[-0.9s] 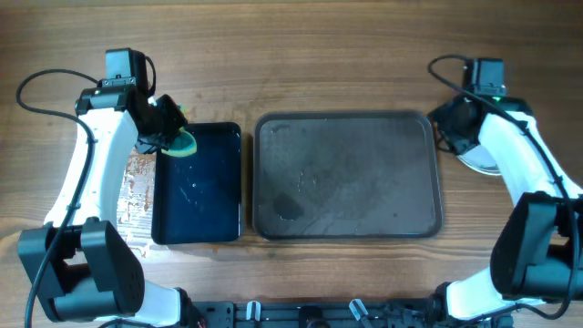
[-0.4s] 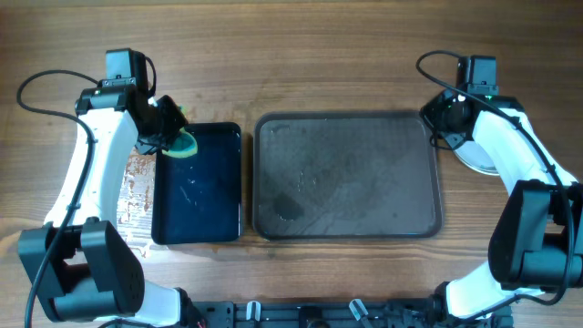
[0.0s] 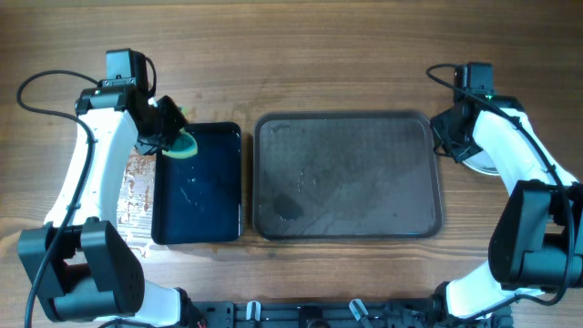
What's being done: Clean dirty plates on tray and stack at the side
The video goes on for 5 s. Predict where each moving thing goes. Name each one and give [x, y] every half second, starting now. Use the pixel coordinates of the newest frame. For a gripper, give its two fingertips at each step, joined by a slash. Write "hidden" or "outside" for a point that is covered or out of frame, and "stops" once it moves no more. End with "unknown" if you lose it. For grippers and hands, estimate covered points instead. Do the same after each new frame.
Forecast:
green and yellow sponge: [179, 136] [179, 136] [179, 136] [205, 171] [214, 184] stops
robot's left gripper: [176, 133]/[176, 133] [176, 134]/[177, 133] [176, 132]/[177, 132] [219, 177]/[219, 177] [190, 187]/[230, 170] [127, 213]/[181, 197] [121, 223]/[177, 207] [123, 223]/[178, 207] [118, 171]/[174, 159] [151, 164]/[197, 168] [144, 163]/[185, 162]
robot's right gripper: [448, 143]/[449, 143] [433, 110]/[433, 110] [420, 113]/[421, 114] [420, 113]/[421, 113] [390, 121]/[421, 122] [485, 166]/[533, 172] [474, 169]/[540, 180] stops

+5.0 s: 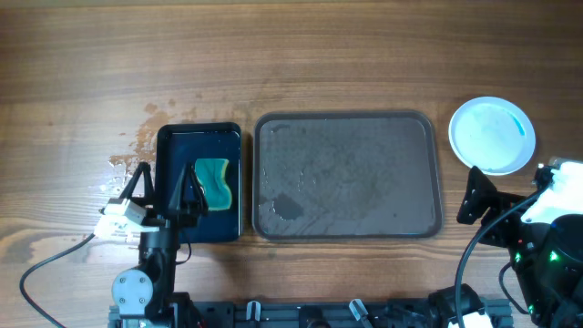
robot's left gripper: [144, 163]/[185, 162] [161, 178]/[198, 170] stops
robot's right gripper: [473, 169]/[539, 181] [473, 169]/[539, 181] [473, 169]/[539, 181] [449, 154]/[489, 169] [437, 161]/[479, 173] [423, 165]/[475, 168] stops

